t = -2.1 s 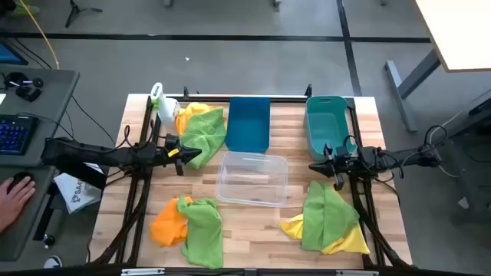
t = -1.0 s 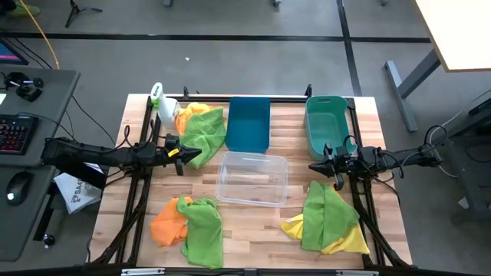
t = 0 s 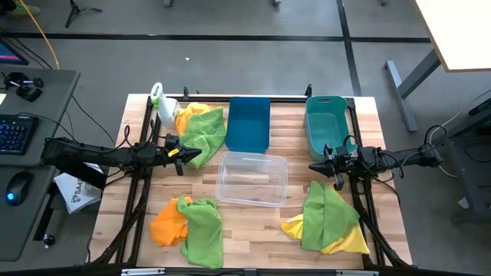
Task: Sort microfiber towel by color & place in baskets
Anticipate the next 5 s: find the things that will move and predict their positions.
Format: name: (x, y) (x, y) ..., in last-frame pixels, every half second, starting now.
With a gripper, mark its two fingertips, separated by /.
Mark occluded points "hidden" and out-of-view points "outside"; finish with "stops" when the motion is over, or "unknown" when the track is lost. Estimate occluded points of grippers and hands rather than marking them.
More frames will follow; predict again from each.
green towel: (203, 136) (203, 136) (203, 136) (203, 136) (203, 136) (203, 136) (203, 136) (209, 125) (230, 92) (247, 105) (246, 115)
robot's left gripper: (202, 152)/(202, 152) (202, 152)/(202, 152) (181, 117)/(181, 117) (212, 122)/(212, 122) (186, 152)/(191, 156) (184, 152)/(193, 157) (189, 157)/(195, 162) (197, 140)/(197, 140) (228, 73)/(228, 73) (245, 97)/(245, 97) (253, 125)/(253, 125)

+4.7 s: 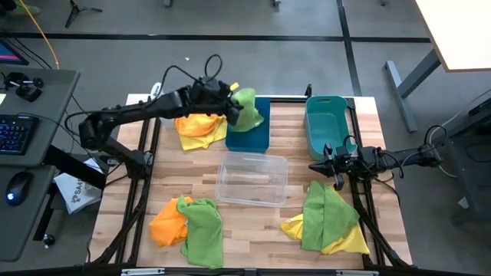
green towel: (245, 110) (247, 117) (249, 124) stops
green towel: (326, 217) (326, 217) (326, 217) (326, 217) (326, 217) (326, 217) (326, 217) (326, 218) (317, 163) (298, 107) (252, 107)
robot's left gripper: (243, 109)/(243, 109) (253, 125)/(253, 126) (246, 126)/(249, 133) (237, 112)/(240, 122) (225, 95)/(228, 105) (220, 93)/(223, 103) (210, 85)/(214, 95) (210, 86)/(214, 95) (211, 78)/(214, 87) (200, 63)/(202, 74) (180, 67)/(179, 78)
robot's right gripper: (310, 167)/(310, 167) (310, 167)/(310, 167) (310, 167)/(310, 167) (315, 152)/(315, 152) (340, 109)/(340, 109) (312, 140)/(313, 139) (333, 204)/(344, 194) (330, 213)/(339, 205) (328, 178)/(328, 178) (311, 87)/(311, 87) (256, 85)/(256, 85)

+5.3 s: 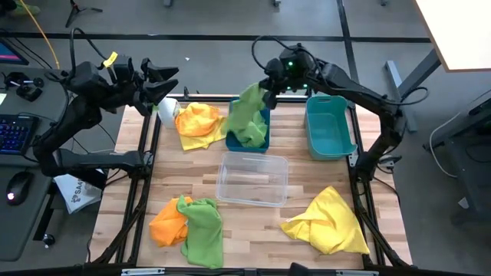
green towel: (245, 110) (260, 103) (247, 120) stops
green towel: (203, 232) (203, 232) (203, 232) (203, 232) (203, 232) (203, 232) (203, 232) (201, 228) (206, 190) (242, 112) (248, 114)
robot's left gripper: (179, 70)/(179, 81) (181, 70)/(181, 80) (182, 71)/(182, 82) (185, 74)/(185, 84) (196, 94)/(198, 103) (190, 190)/(190, 202) (196, 207)/(194, 220) (195, 211)/(194, 215) (193, 157)/(193, 157) (237, 93)/(237, 93) (242, 110)/(242, 110)
robot's right gripper: (259, 84)/(259, 84) (255, 81)/(255, 81) (246, 103)/(246, 103) (249, 124)/(251, 123) (259, 120)/(263, 107) (286, 128)/(291, 116) (297, 133)/(303, 122) (298, 134)/(304, 123) (293, 129)/(299, 118) (285, 119)/(292, 109) (291, 111)/(299, 102)

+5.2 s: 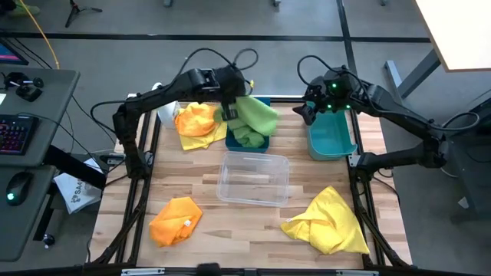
green towel: (249, 130) (249, 130) (249, 131) (249, 131) (249, 131) (249, 131) (249, 131) (249, 131) (243, 130) (237, 129) (236, 130)
green towel: (248, 123) (248, 123) (248, 124) (248, 124) (248, 125) (248, 125) (248, 125) (248, 125) (242, 124) (236, 124) (235, 125)
green towel: (251, 114) (243, 112) (250, 124) (251, 125) (251, 123) (251, 122) (252, 122) (252, 123) (244, 121) (238, 122) (238, 122)
dark blue bin: (249, 124) (249, 124) (249, 124) (249, 124) (249, 124) (249, 124) (249, 124) (249, 124) (243, 123) (237, 122) (236, 123)
robot's left gripper: (232, 95)/(232, 95) (230, 86)/(230, 86) (263, 128)/(263, 128) (258, 113)/(258, 113) (231, 119)/(231, 119) (247, 117)/(247, 117) (242, 116)/(243, 123) (262, 110)/(263, 120) (247, 119)/(249, 125) (248, 120)/(250, 125) (249, 107)/(251, 112)

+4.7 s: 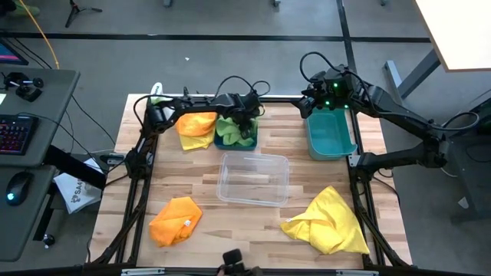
robot's left gripper: (245, 121)/(247, 125) (250, 100)/(252, 105) (260, 105)/(264, 109) (261, 114)/(264, 119) (257, 116)/(257, 117) (245, 105)/(245, 105) (238, 122)/(238, 122) (242, 122)/(244, 126) (240, 109)/(244, 116) (222, 109)/(227, 116) (189, 126)/(194, 134)

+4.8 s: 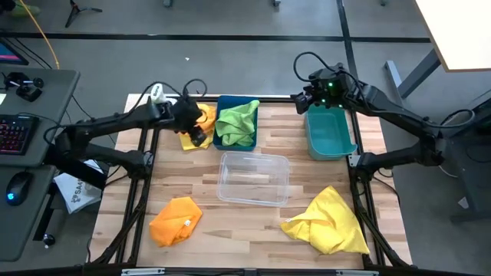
orange towel: (195, 120) (195, 120) (197, 121) (198, 121) (199, 117) (225, 100) (264, 97) (305, 99) (302, 102) (310, 105) (323, 113)
robot's left gripper: (196, 125)/(202, 131) (179, 125)/(183, 133) (177, 119)/(180, 127) (174, 122)/(177, 128) (185, 110)/(185, 110) (221, 73)/(221, 73) (292, 74)/(292, 74) (310, 77)/(310, 77) (309, 81)/(309, 81) (301, 78)/(302, 80) (256, 87)/(259, 96)
robot's right gripper: (290, 96)/(302, 89) (282, 98)/(294, 92) (281, 97)/(293, 91) (282, 98)/(294, 92) (282, 99)/(294, 92) (289, 86)/(298, 79) (319, 79)/(326, 71) (324, 93)/(332, 84) (299, 97)/(307, 86) (305, 92)/(305, 91) (334, 97)/(334, 97)

